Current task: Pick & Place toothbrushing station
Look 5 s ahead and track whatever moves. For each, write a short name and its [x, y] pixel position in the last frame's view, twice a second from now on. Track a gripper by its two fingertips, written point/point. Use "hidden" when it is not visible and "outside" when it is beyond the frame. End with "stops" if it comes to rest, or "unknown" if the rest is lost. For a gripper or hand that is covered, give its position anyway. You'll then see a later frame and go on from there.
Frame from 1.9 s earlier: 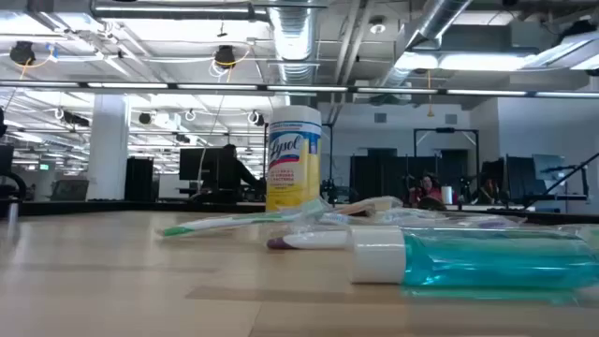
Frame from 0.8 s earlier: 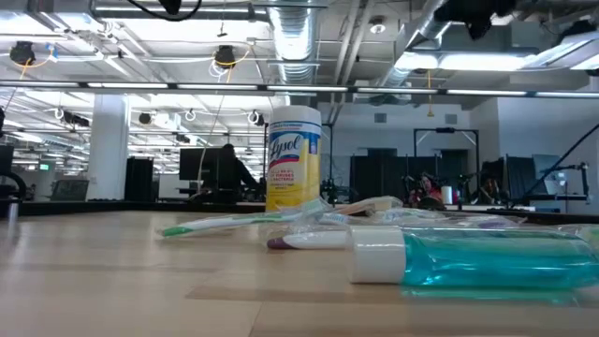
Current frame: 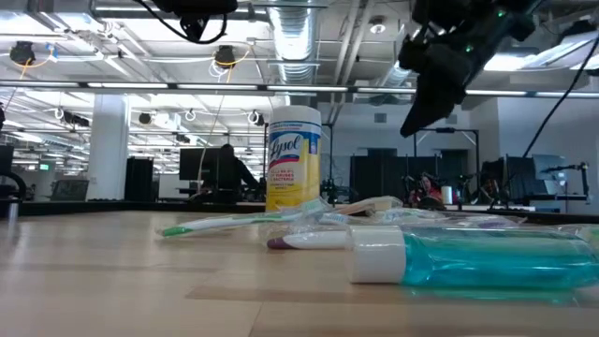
wrapped orange toothbrush: [360, 207] [360, 207] [360, 207] [360, 207] [360, 206] [353, 178] [340, 133] [329, 106] [328, 100] [326, 97] [324, 95]
robot's left gripper: [234, 10]/[233, 8] [235, 10]/[235, 9] [236, 9]/[235, 7] [236, 8]/[235, 7] [236, 9]/[235, 7] [236, 9]/[235, 7] [239, 7]/[239, 5] [278, 47]/[277, 46] [307, 67]/[307, 61] [322, 69]/[325, 59] [323, 63]/[327, 54]
robot's right gripper: [399, 135]/[399, 137] [399, 178]/[400, 183] [393, 204]/[395, 207] [391, 206]/[394, 208] [394, 208]/[394, 208] [382, 166]/[382, 166] [348, 83]/[348, 83] [335, 44]/[335, 44] [336, 40]/[336, 40] [334, 38]/[334, 38] [330, 35]/[330, 35]

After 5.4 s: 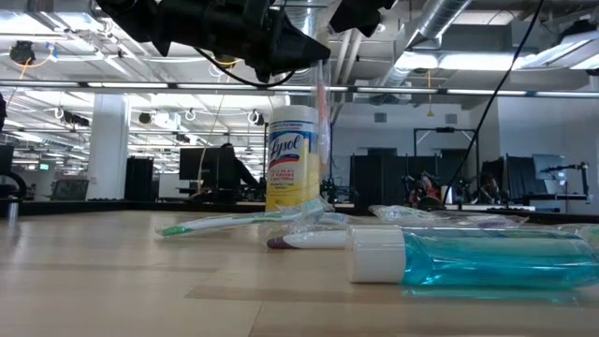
wrapped orange toothbrush: [322, 94] [279, 75] [237, 56] [212, 45] hidden hidden hidden hidden hidden hidden hidden
robot's left gripper: [324, 60]/[326, 56] [324, 61]/[324, 61] [280, 39]/[280, 39] outside outside outside outside outside outside outside outside
robot's right gripper: [327, 32]/[327, 32] [324, 30]/[324, 30] [335, 18]/[335, 18] [333, 21]/[333, 21] [328, 16]/[328, 16] [325, 12]/[325, 12] [320, 8]/[320, 8] [320, 7]/[320, 7] [320, 8]/[320, 8] [321, 8]/[321, 8] [353, 66]/[353, 66]

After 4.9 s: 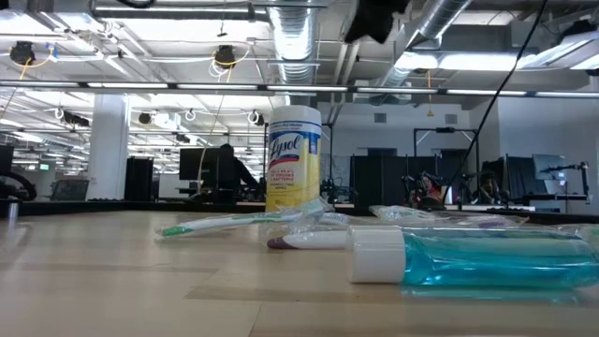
wrapped green toothbrush: [412, 216] [412, 216] [412, 216] [412, 216] [413, 217] [408, 216] [410, 216] [412, 208] [377, 177] [342, 146] [326, 99]
wrapped purple toothbrush: [459, 221] [459, 221] [459, 221] [459, 221] [459, 221] [459, 221] [462, 221] [475, 220] [465, 221] [455, 221] [455, 221]
robot's left gripper: outside outside [236, 13]/outside [237, 16]/[235, 3] stops
robot's right gripper: [345, 48]/[345, 48] [378, 127]/[378, 127] [397, 169]/[397, 169] [396, 194]/[392, 192] [403, 219]/[397, 216] [395, 210]/[390, 207] [395, 215]/[389, 211] [390, 222]/[389, 221] [353, 190]/[353, 190] [299, 130]/[299, 130] [265, 67]/[265, 67]

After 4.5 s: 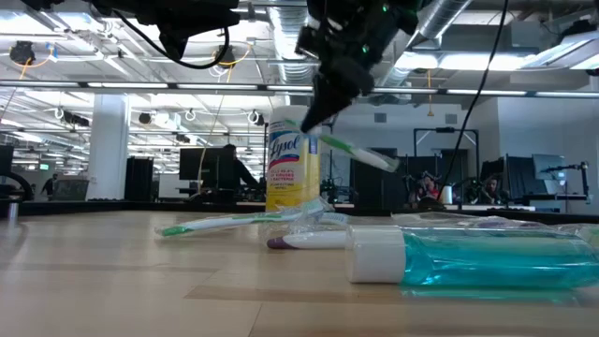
wrapped green toothbrush: [342, 146] [326, 99] [310, 52] [294, 5] [292, 2] [287, 1] [287, 1] [288, 1] [289, 1] [291, 2] [283, 2]
robot's left gripper: [236, 19]/[234, 6] [236, 19]/[234, 6] [237, 23]/[236, 11] outside outside outside outside outside outside outside outside
robot's right gripper: [299, 130]/[299, 130] [265, 67]/[265, 67] outside outside outside outside outside outside outside outside outside

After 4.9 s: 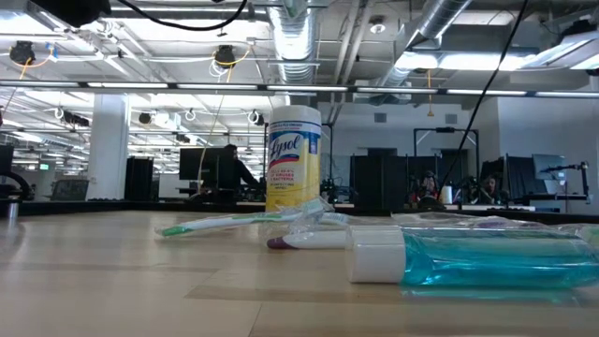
wrapped green toothbrush: [293, 2] [244, 2] [205, 2] hidden hidden hidden hidden hidden hidden hidden hidden

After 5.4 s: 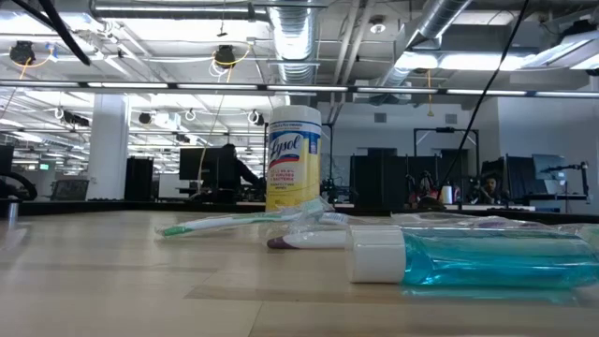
wrapped purple toothbrush: [455, 221] [455, 221] [455, 221] [455, 221] [455, 221] [455, 221] [455, 221] [458, 221] [460, 222] [453, 217] [408, 192]
robot's left gripper: outside outside outside outside [195, 12]/outside [217, 34]/[208, 14] stops
robot's right gripper: outside outside outside [297, 5]/[295, 15] [359, 111]/[359, 117] [398, 177]/[400, 177] [421, 204]/[424, 203] [421, 214]/[424, 213] [427, 223]/[430, 222] [419, 220]/[419, 220] [374, 180]/[374, 180]

